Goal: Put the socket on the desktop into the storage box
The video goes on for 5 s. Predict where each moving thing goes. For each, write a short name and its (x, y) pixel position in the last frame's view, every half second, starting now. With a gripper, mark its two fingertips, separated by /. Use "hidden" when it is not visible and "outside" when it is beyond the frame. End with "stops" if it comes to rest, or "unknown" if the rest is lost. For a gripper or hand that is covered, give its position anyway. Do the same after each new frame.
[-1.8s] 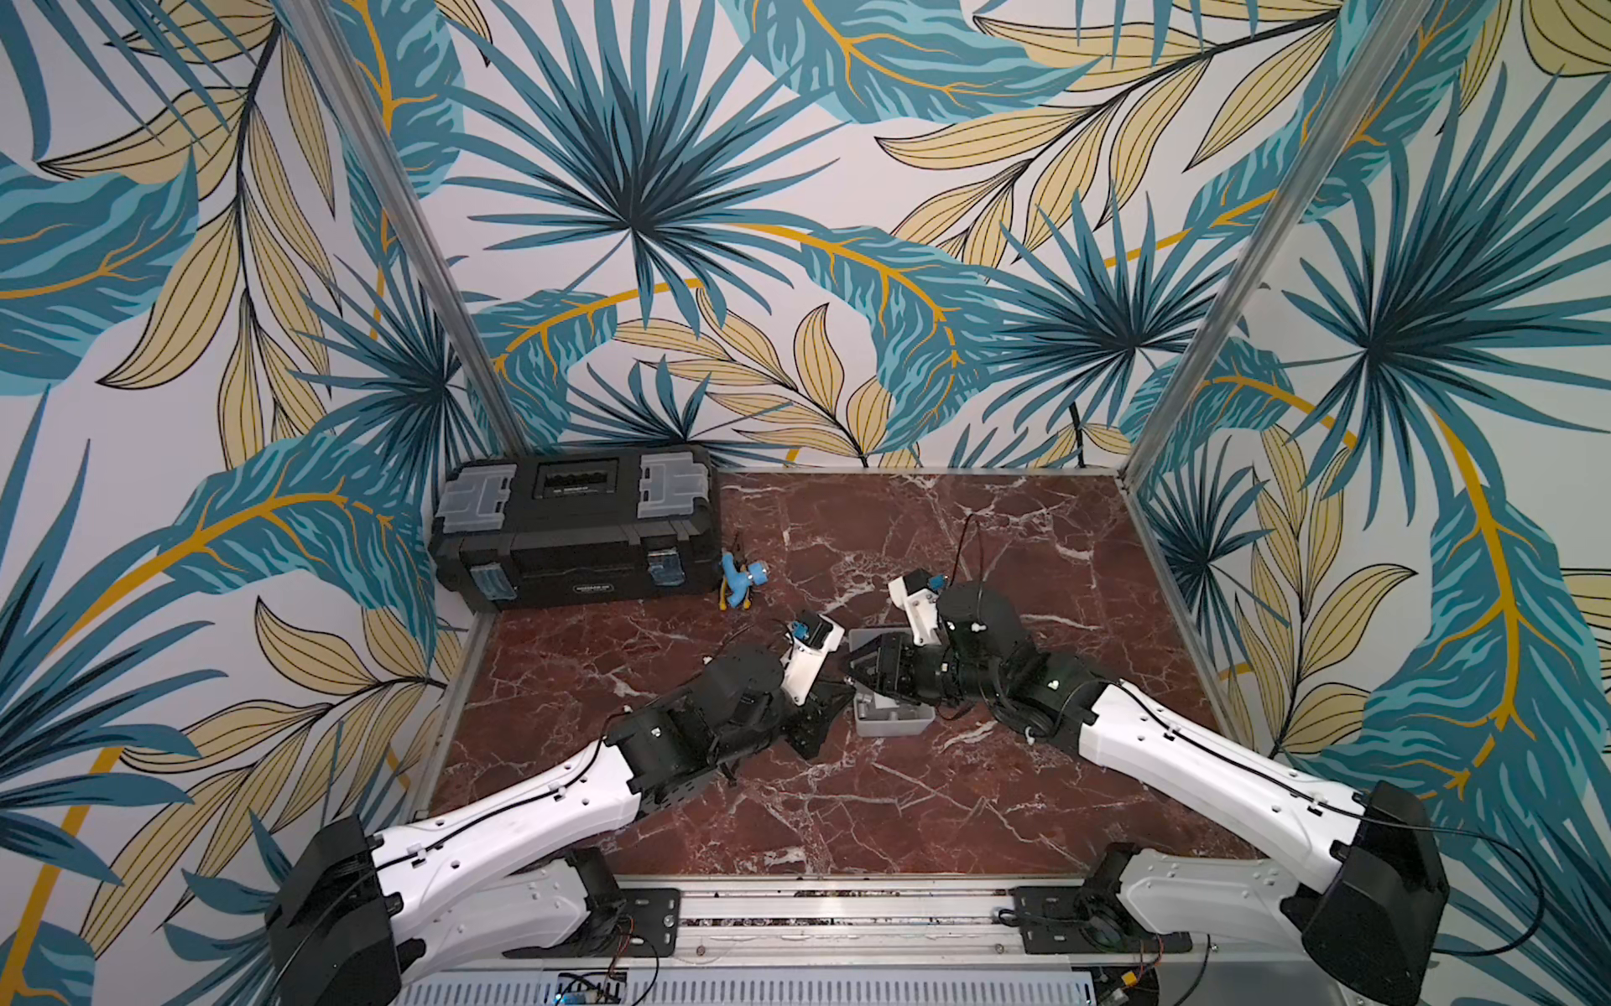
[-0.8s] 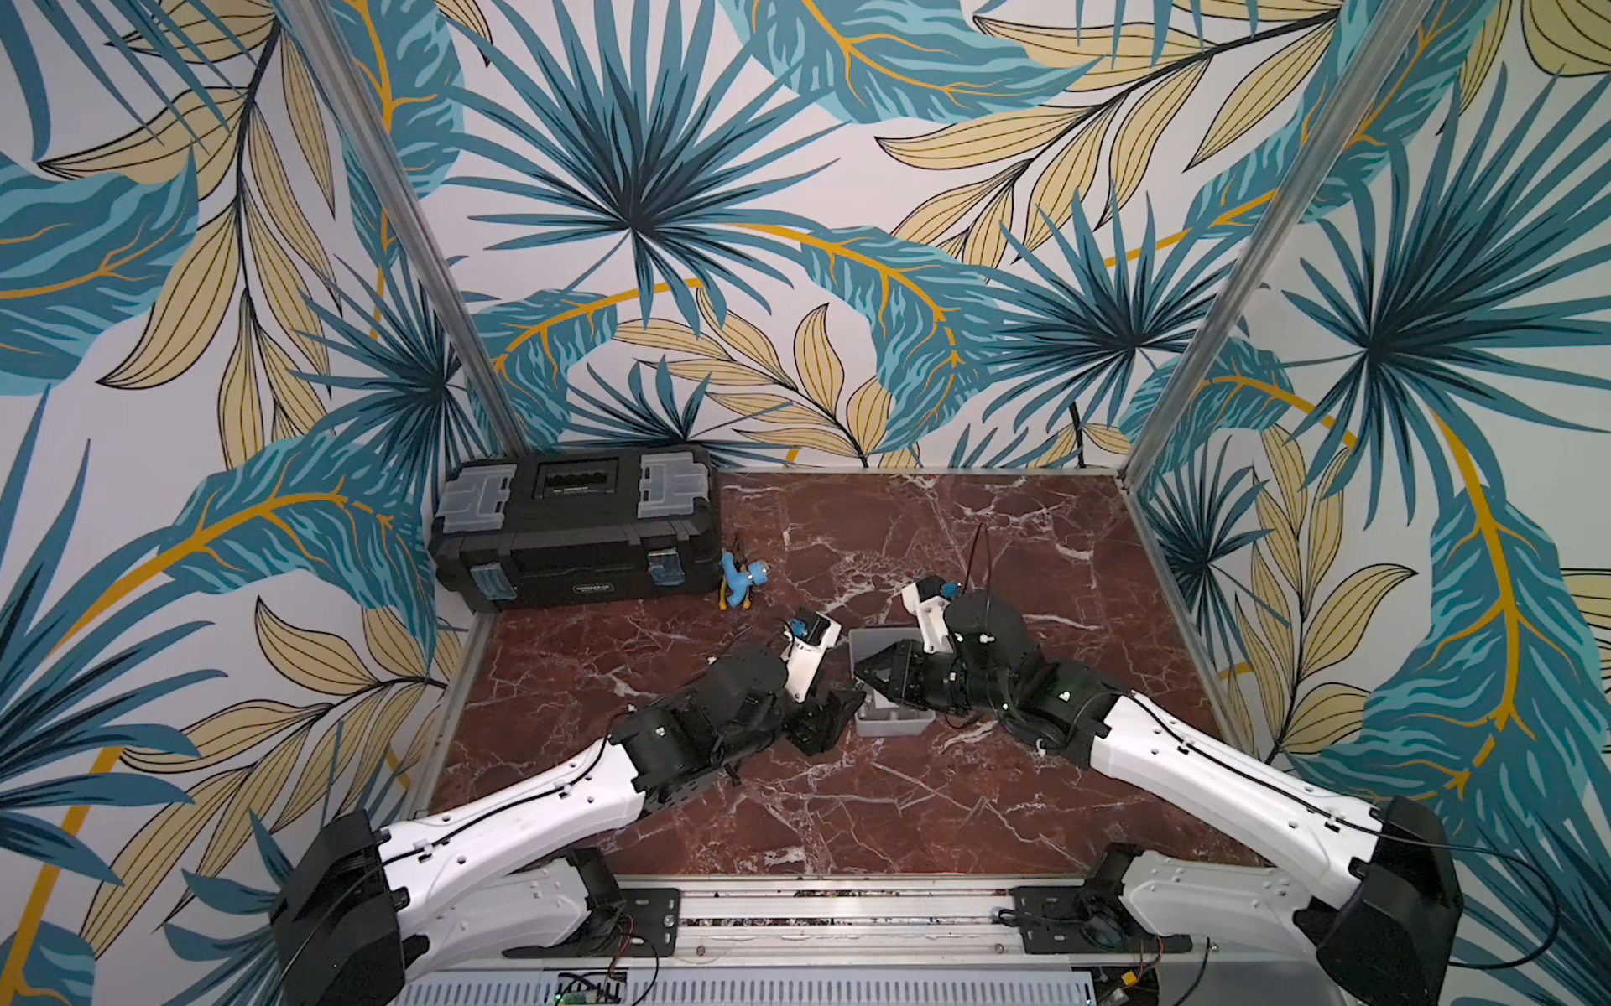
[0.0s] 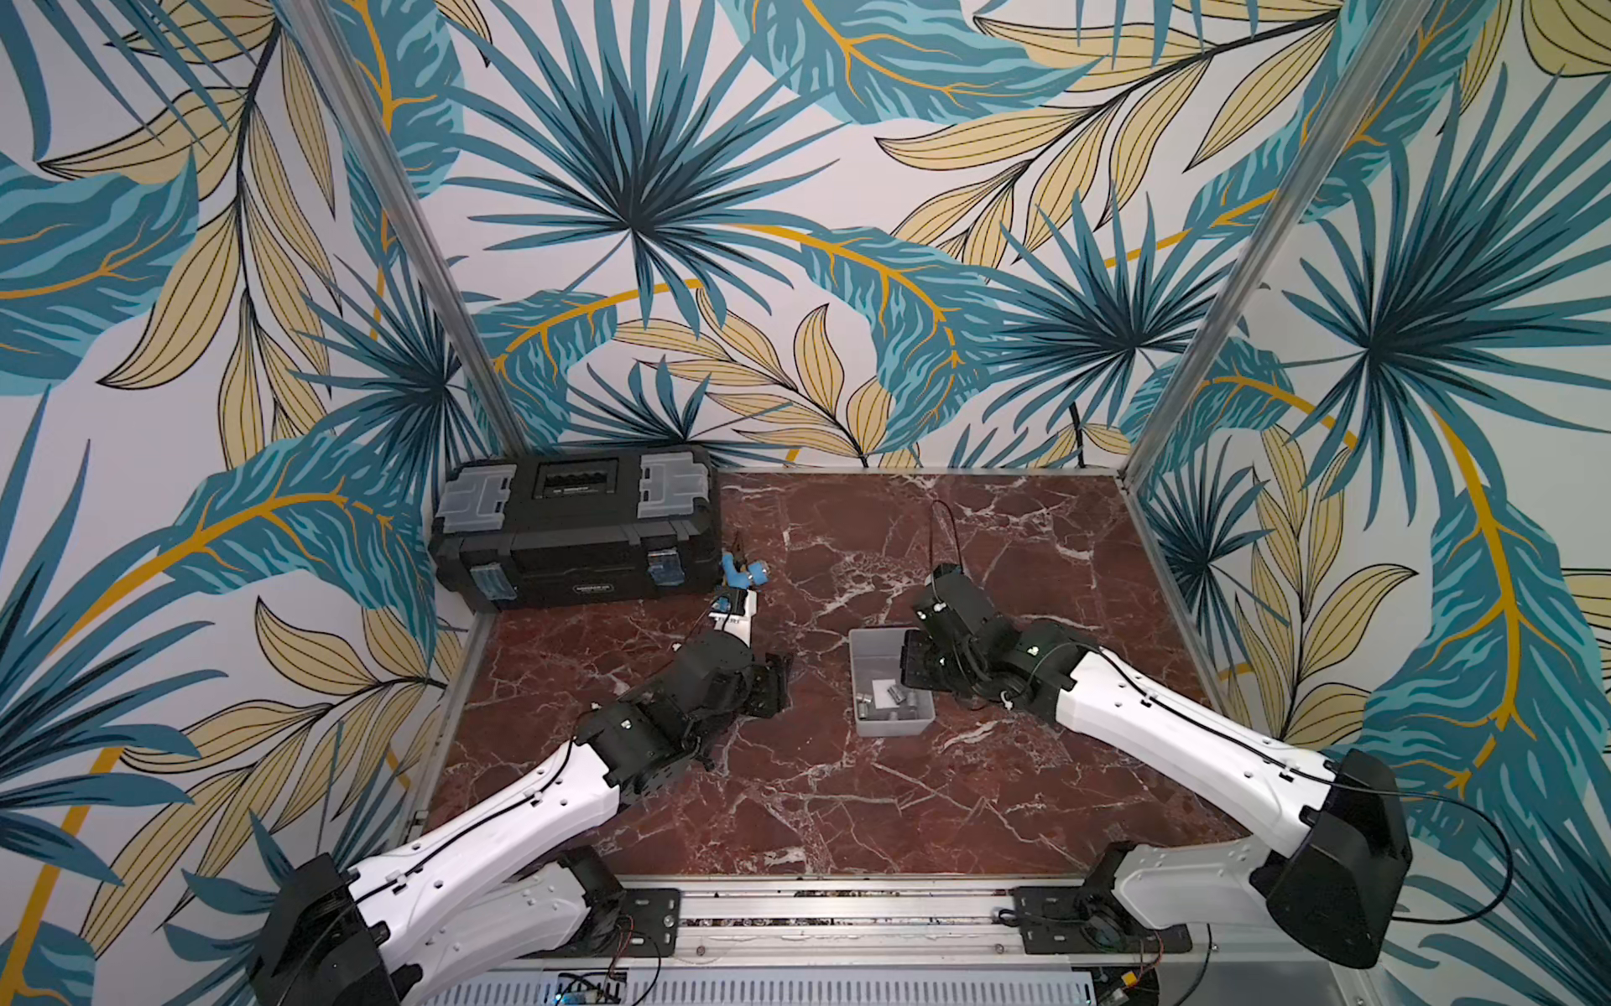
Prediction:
left gripper: (793, 659)/(788, 699) (775, 659)/(770, 699) (771, 663)/(766, 705) (766, 666)/(761, 709) (765, 666)/(760, 709) (748, 666)/(745, 709) (733, 687)/(737, 724) (718, 704)/(723, 739) (715, 707)/(720, 742) (743, 701)/(741, 735) (778, 694)/(768, 727)
right gripper: (901, 661)/(904, 689) (889, 659)/(894, 689) (884, 661)/(891, 685) (879, 659)/(889, 680) (858, 669)/(870, 693) (801, 666)/(810, 694) (752, 662)/(762, 686) (736, 663)/(745, 684) (735, 668)/(743, 686) (774, 663)/(781, 687) (823, 656)/(828, 687)

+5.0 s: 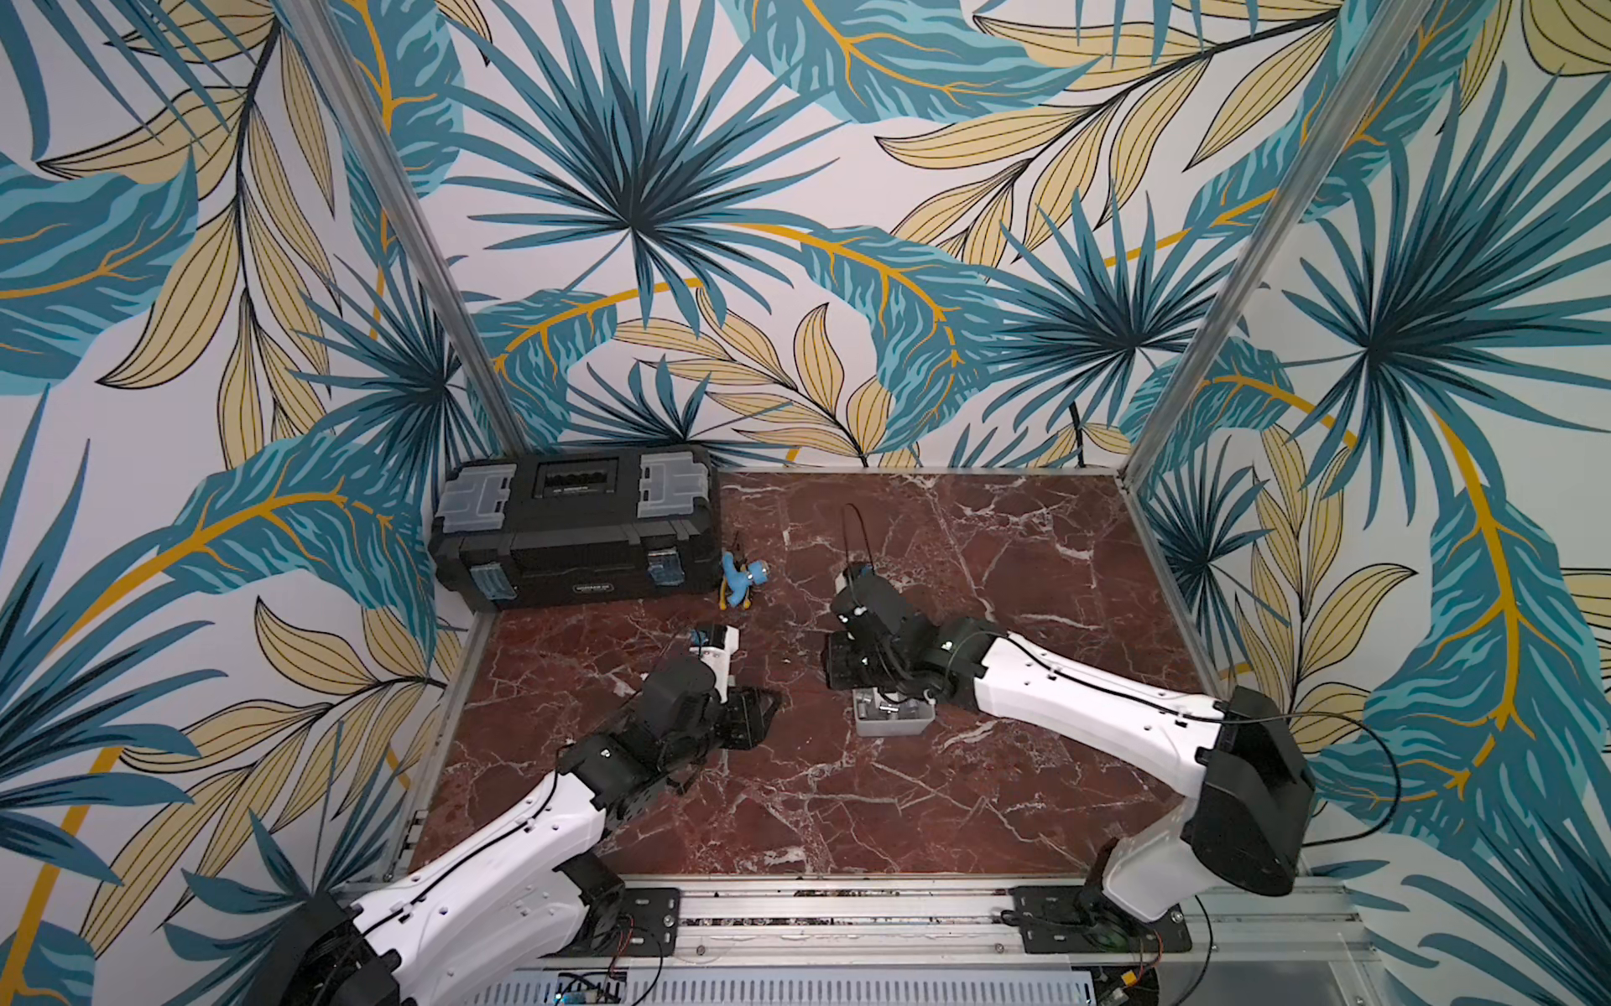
left gripper: (778, 694)/(768, 727) (848, 724)/(831, 749) (854, 720)/(836, 746) (859, 716)/(841, 743) (837, 696)/(821, 732) (789, 673)/(780, 717) (756, 677)/(756, 718) stops
right gripper: (823, 656)/(828, 687) (873, 674)/(886, 694) (878, 674)/(890, 693) (882, 674)/(895, 692) (899, 667)/(911, 688) (916, 658)/(923, 687) (895, 660)/(900, 691) (866, 669)/(874, 698) (859, 675)/(868, 703) stops

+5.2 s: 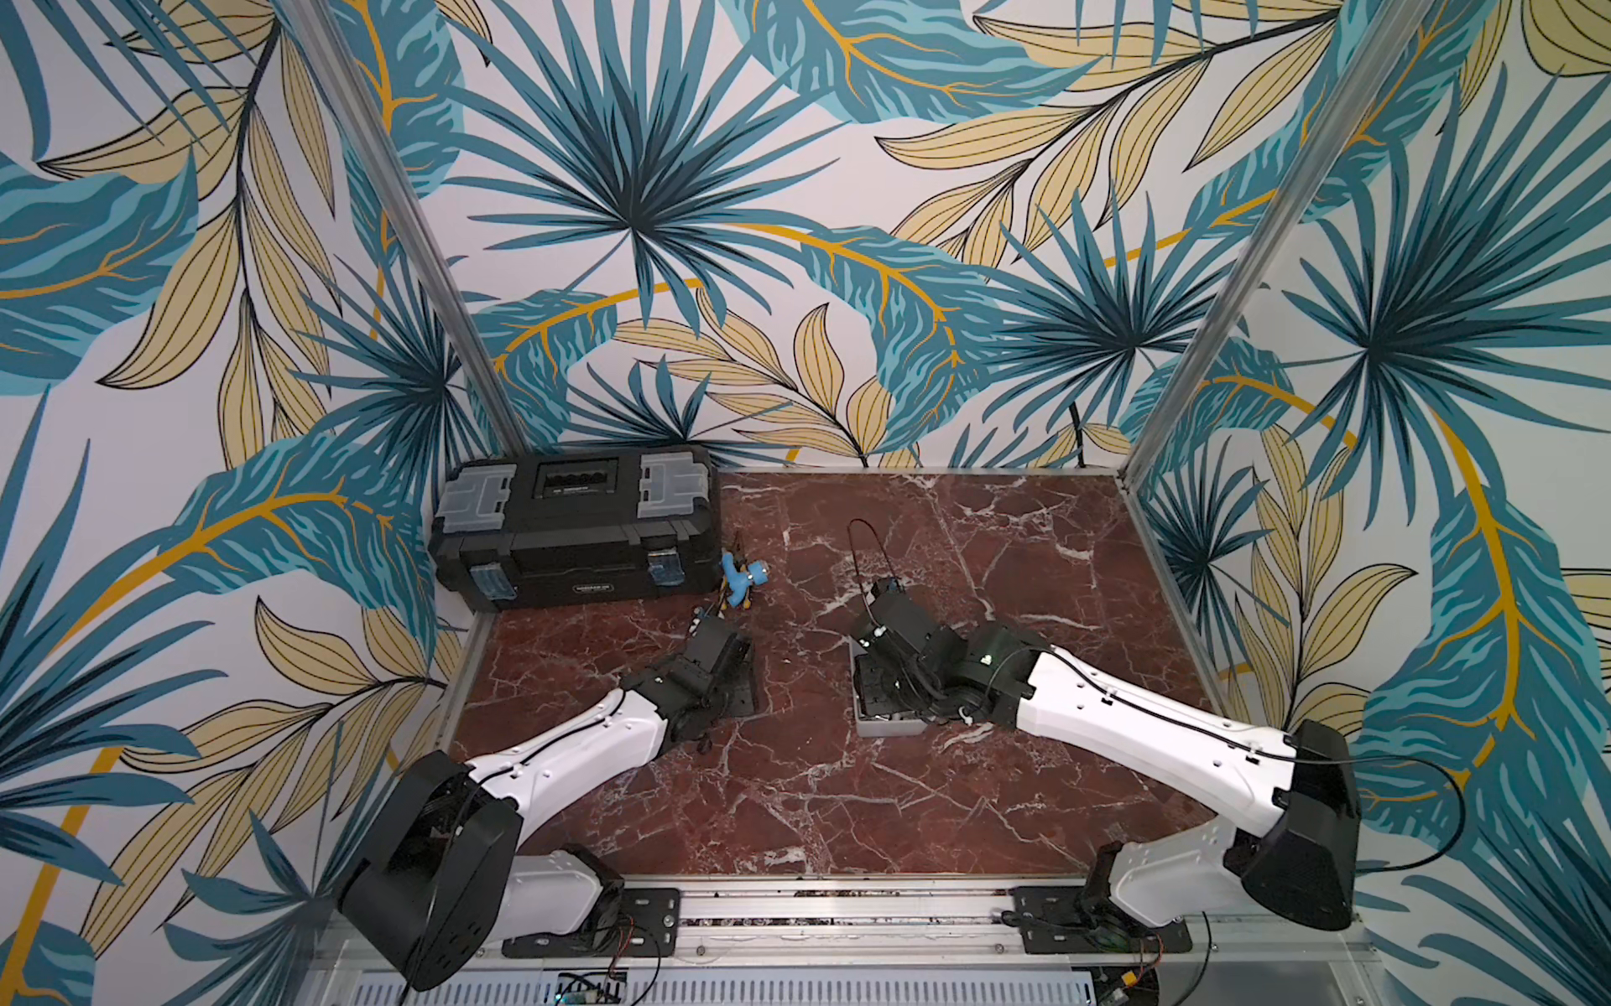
left gripper: (750, 674)/(750, 712) (758, 661)/(758, 694) (756, 670)/(756, 695) (753, 674)/(753, 692) (797, 647)/(793, 666) (832, 625)/(825, 646) (828, 621)/(820, 644) (827, 625)/(818, 647) (828, 632)/(818, 651) (826, 633)/(818, 651) (831, 645)/(824, 661)
right gripper: (856, 679)/(866, 714) (858, 689)/(871, 724) (855, 689)/(868, 724) (853, 689)/(866, 724) (830, 678)/(844, 709) (810, 668)/(826, 695) (810, 661)/(826, 689) (810, 657)/(825, 686) (807, 654)/(822, 682) (806, 654)/(821, 682) (817, 666)/(829, 685)

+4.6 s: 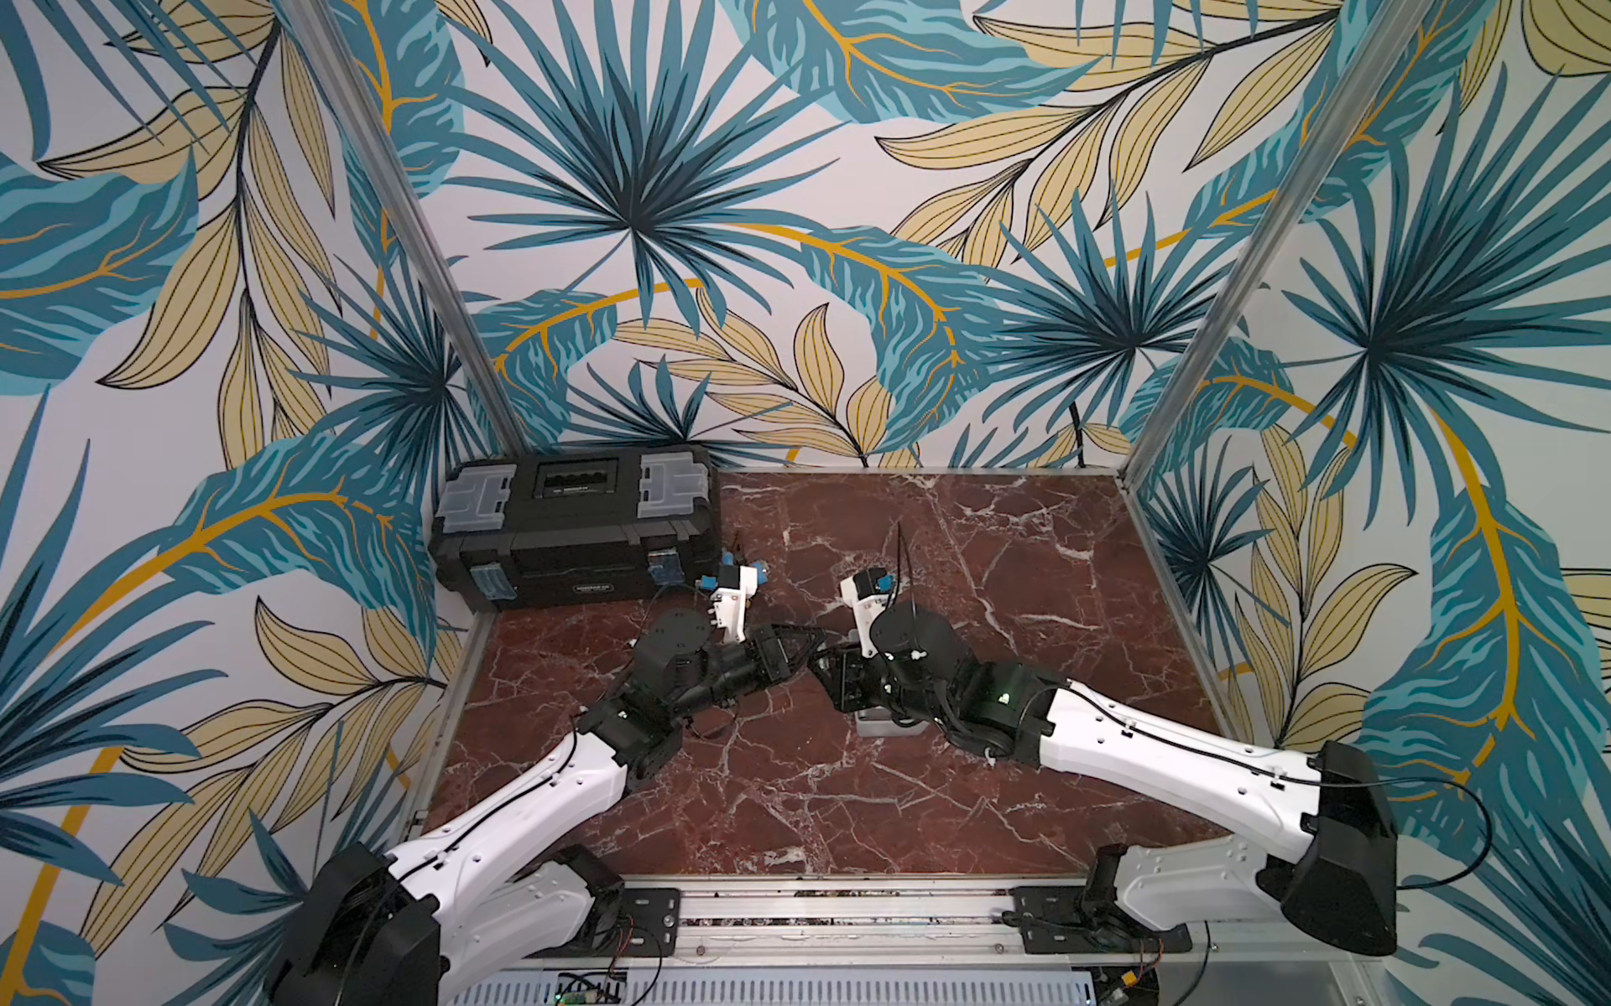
small silver metal socket: (823, 651) (829, 661) (835, 666) (840, 664) (843, 668) hidden hidden (885, 692) (899, 694) stops
left gripper: (826, 634)/(818, 651) (832, 648)/(826, 664) (840, 656)/(834, 670) (850, 654)/(843, 667) (851, 654)/(841, 670) (814, 640)/(799, 676) (799, 637)/(781, 682) (815, 646)/(797, 687) (816, 649)/(799, 689) (813, 651)/(798, 692) (785, 597)/(780, 643)
right gripper: (805, 654)/(821, 682) (820, 670)/(832, 686) (830, 679)/(840, 689) (835, 679)/(845, 689) (840, 674)/(849, 684) (871, 680)/(878, 699) (887, 684)/(892, 706) (883, 684)/(891, 698) (887, 685)/(902, 690) (883, 685)/(907, 692) (949, 622)/(951, 662)

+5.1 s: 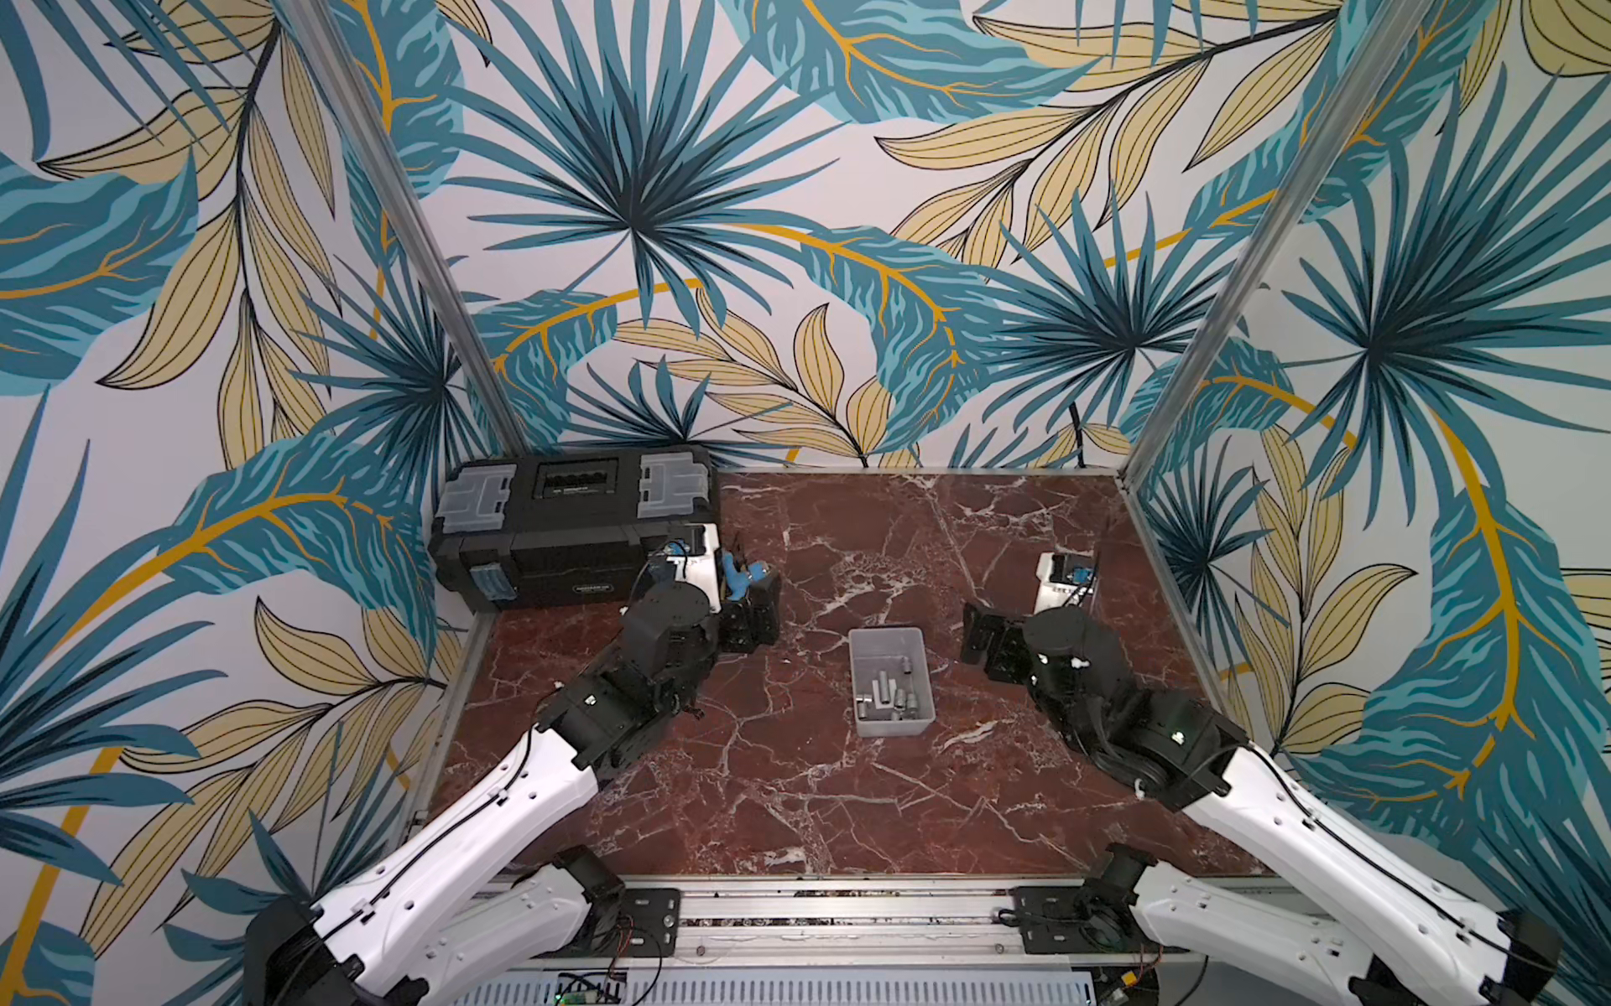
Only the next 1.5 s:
left gripper: (778, 583)/(775, 631) (620, 600)/(639, 622) (567, 614)/(638, 617) (575, 620)/(678, 619)
right gripper: (967, 606)/(962, 654) (1046, 635)/(1116, 684) (1059, 624)/(1092, 669) (1029, 601)/(1021, 642)

